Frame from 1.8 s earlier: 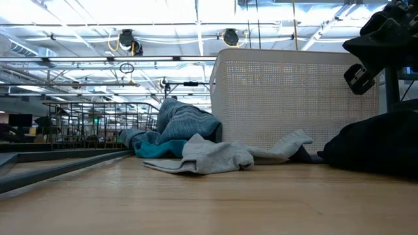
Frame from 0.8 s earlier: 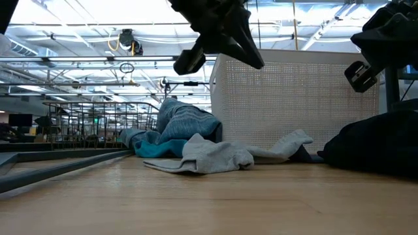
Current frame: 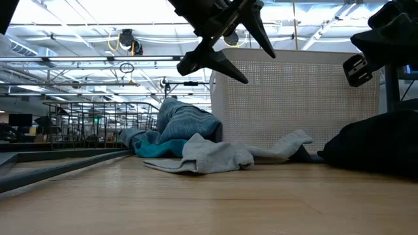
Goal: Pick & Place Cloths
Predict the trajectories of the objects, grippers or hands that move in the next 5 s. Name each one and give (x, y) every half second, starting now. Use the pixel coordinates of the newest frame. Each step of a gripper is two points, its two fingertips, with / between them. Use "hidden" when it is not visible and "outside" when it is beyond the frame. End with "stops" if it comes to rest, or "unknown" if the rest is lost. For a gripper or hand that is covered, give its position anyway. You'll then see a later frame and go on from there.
light gray cloth: (227, 154) (227, 154) (227, 154) (236, 135) (246, 110) (257, 86) hidden hidden hidden hidden hidden
robot's left gripper: (248, 80)/(273, 55) (237, 127)/(266, 110) (221, 132)/(248, 122) (219, 158)/(248, 153) (241, 161)/(245, 160) (262, 87)/(262, 87) outside outside outside outside outside
robot's right gripper: (357, 55)/(357, 55) (357, 58)/(356, 58) (356, 64)/(356, 64) (355, 71)/(355, 71) (355, 75)/(355, 75) stops

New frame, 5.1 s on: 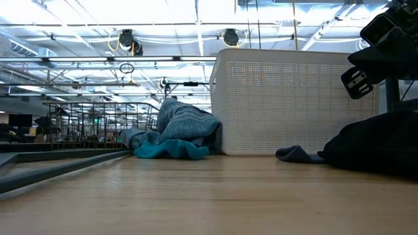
robot's right gripper: (356, 76)/(356, 76) (356, 76)/(356, 76) (356, 76)/(356, 76) (356, 76)/(356, 76) (356, 76)/(356, 76) (356, 76)/(356, 76) (356, 76)/(356, 76) (356, 76)/(356, 76) (354, 63)/(353, 63) (372, 25)/(371, 25) outside

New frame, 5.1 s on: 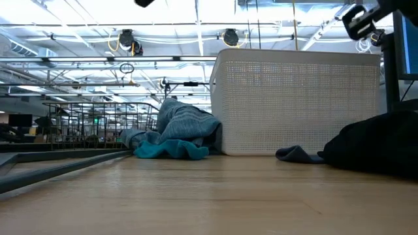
black cloth: (377, 145) (377, 145) (377, 145) (377, 145) (377, 145) (377, 145) (378, 144) (378, 144) (380, 125) (383, 101) hidden

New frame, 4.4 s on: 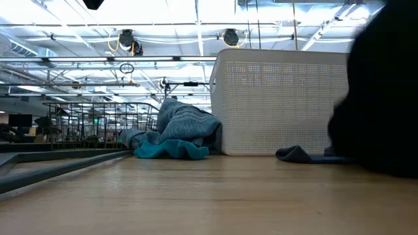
black cloth: (383, 101) hidden hidden hidden hidden (298, 3) (299, 2) (299, 2) (300, 1) (299, 3) (247, 3)

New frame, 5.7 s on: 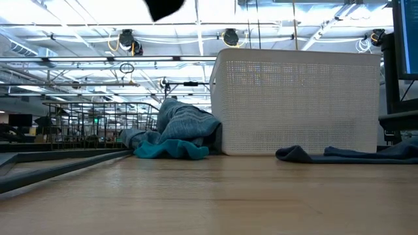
black cloth: (163, 7) (102, 8) (54, 5) hidden hidden hidden hidden hidden hidden hidden hidden

